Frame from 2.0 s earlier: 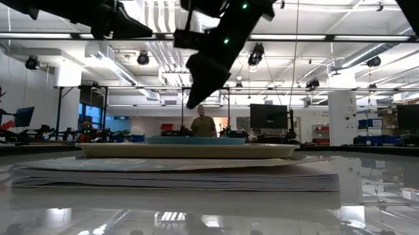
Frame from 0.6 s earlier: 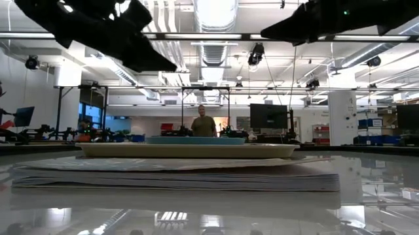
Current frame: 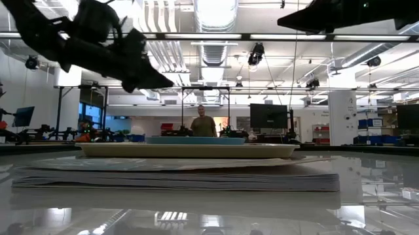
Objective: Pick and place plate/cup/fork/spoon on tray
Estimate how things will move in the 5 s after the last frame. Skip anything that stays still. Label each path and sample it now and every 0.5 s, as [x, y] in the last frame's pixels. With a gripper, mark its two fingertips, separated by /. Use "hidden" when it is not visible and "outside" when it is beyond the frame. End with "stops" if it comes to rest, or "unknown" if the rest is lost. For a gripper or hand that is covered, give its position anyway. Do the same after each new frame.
robot's left gripper: [169, 82]/[169, 82] [180, 93]/[180, 93] [182, 76]/[182, 76] [179, 51]/[179, 51] [161, 15]/[161, 15] stops
robot's right gripper: [276, 16]/[275, 17] [278, 20]/[278, 21] [278, 20]/[278, 21] [278, 3]/[278, 4] outside outside outside outside outside outside outside

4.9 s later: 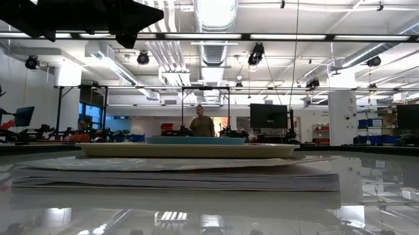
purple translucent cup: hidden [415, 49] [300, 39] [241, 57] [234, 90] [245, 109] [245, 110] [244, 111] [242, 117] [238, 121] [234, 123]
robot's left gripper: [160, 14]/[160, 14] [153, 4]/[153, 4] [141, 9]/[141, 9] [130, 8]/[130, 8] stops
robot's right gripper: outside outside outside [223, 24]/[223, 25] [225, 78]/[225, 78] [235, 96]/[235, 96] [236, 97]/[236, 97] [235, 97]/[235, 97] [232, 103]/[232, 103] [229, 107]/[229, 107] [226, 106]/[227, 106]

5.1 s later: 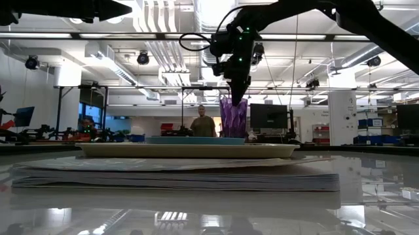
robot's left gripper: [131, 11]/[131, 11] [131, 11]/[131, 11] [131, 11]/[131, 11] [131, 20]/[131, 20] [113, 55]/[113, 55] [95, 49]/[95, 49] [93, 59]/[93, 59] [102, 63]/[102, 63] [104, 67]/[104, 67] stops
robot's right gripper: [226, 106]/[227, 106] [226, 102]/[227, 102] [221, 70]/[223, 72] [215, 22]/[215, 25] [270, 28]/[268, 30] [308, 26]/[307, 28] [326, 30]/[324, 31] [325, 48]/[325, 48] [322, 55]/[322, 55] stops

